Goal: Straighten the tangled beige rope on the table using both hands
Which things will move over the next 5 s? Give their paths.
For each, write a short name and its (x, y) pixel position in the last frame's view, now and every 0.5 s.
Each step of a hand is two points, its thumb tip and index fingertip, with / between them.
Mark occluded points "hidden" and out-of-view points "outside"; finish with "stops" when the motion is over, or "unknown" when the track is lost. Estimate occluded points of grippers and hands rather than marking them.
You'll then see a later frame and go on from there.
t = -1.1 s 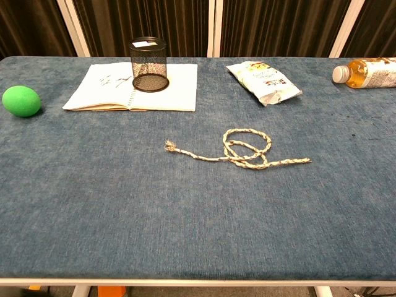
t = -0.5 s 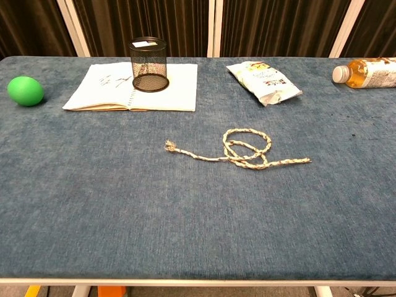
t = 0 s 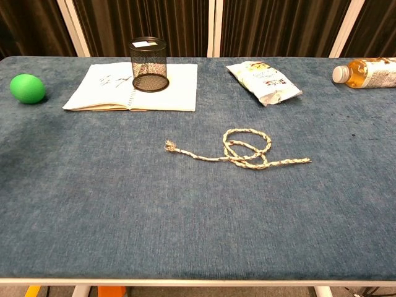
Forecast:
beige braided rope: (243, 155) (243, 155) (243, 155) (242, 155) (242, 155) (235, 152) (228, 149) (227, 150) (227, 150) (225, 149) (213, 132)
left robot hand: outside (118, 125)/(140, 101) (168, 152)/(181, 139) (180, 156)/(187, 147) (181, 154)/(184, 150) (160, 149)/(162, 145) (131, 145)/(134, 140) (130, 147)/(133, 143) (131, 149)/(134, 145) (127, 147)/(131, 143) (69, 109)/(75, 103)
right robot hand: outside outside outside outside outside outside (344, 131)/(324, 112) (297, 159)/(288, 151) (286, 163)/(280, 158) (288, 156)/(283, 153) (345, 108)/(338, 105)

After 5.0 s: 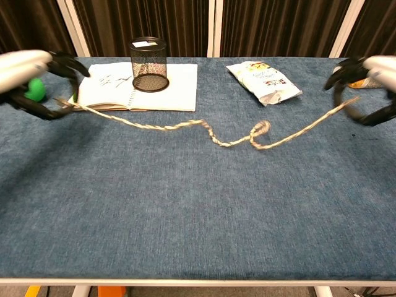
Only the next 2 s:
beige braided rope: (213, 132) (205, 136) (208, 142) (209, 150) (209, 150)
left robot hand: (69, 109)/(75, 103) (26, 113)/(29, 107) (29, 134)/(38, 121) (33, 144)/(49, 119) outside
right robot hand: (345, 108)/(338, 105) outside outside (395, 136)/(375, 108) outside

